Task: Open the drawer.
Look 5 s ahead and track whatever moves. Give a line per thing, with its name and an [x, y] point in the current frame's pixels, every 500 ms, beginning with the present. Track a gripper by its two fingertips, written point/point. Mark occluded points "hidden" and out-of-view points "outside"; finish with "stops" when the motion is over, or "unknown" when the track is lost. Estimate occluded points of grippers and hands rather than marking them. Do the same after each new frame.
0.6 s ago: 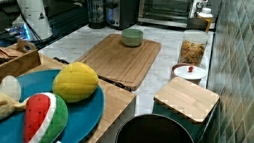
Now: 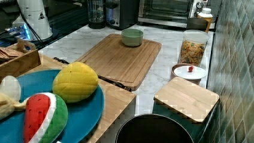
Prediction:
black robot gripper: outside outside [86, 19]/[108, 22] [87, 28]/[109, 29] [90, 42]/[111, 39] [87, 53]/[109, 49] [82, 60]/[105, 58] [78, 67]/[102, 65] [78, 71]/[101, 71] [78, 76]/[101, 76] [82, 74]/[105, 76]

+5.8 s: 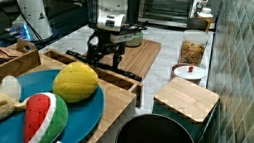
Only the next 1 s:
wooden drawer with black handle: [76, 87] [88, 78] [100, 70]
black robot gripper: [91, 68]/[114, 72] [102, 59]/[123, 63] [114, 50]/[131, 54]

